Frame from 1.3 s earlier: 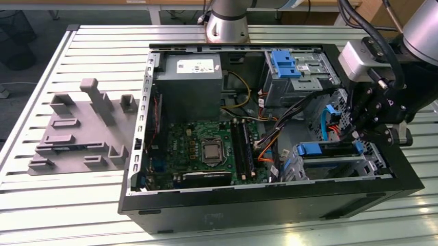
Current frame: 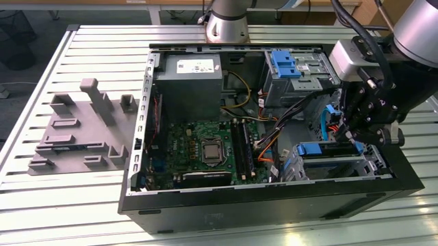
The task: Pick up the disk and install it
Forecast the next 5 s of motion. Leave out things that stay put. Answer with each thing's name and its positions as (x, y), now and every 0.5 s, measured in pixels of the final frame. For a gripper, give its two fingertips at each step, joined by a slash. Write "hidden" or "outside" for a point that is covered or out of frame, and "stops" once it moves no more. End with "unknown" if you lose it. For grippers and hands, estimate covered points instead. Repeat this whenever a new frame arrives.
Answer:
gripper: (341, 138)/(342, 138) (343, 134)/(343, 135) (340, 134)/(340, 134) (341, 130)/(341, 130) (345, 123)/(345, 123) (345, 118)/(345, 119) (341, 116)/(342, 116) (339, 114)/(339, 114) stops

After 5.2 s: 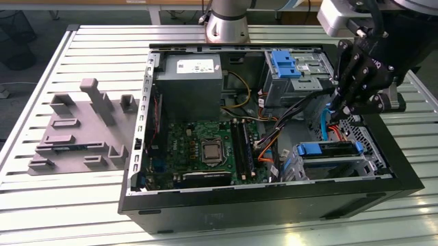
gripper: (336, 110)/(339, 117) (335, 112)/(339, 119) (335, 113)/(338, 120) (336, 115)/(338, 118) (336, 114)/(338, 118) (335, 112)/(338, 118) (334, 112)/(338, 119) (335, 114)/(338, 119) (336, 116)/(337, 119) stops

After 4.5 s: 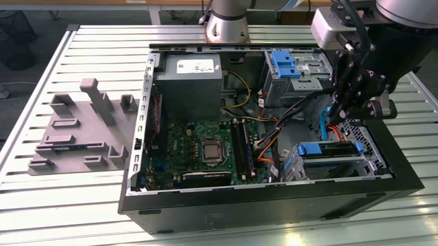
gripper: (335, 117)/(336, 120) (334, 119)/(335, 122) (333, 120)/(334, 123) (333, 123)/(334, 126) (334, 128)/(335, 131) (332, 131)/(333, 134) (332, 133)/(333, 136) (333, 135)/(334, 138) (333, 136)/(334, 139) stops

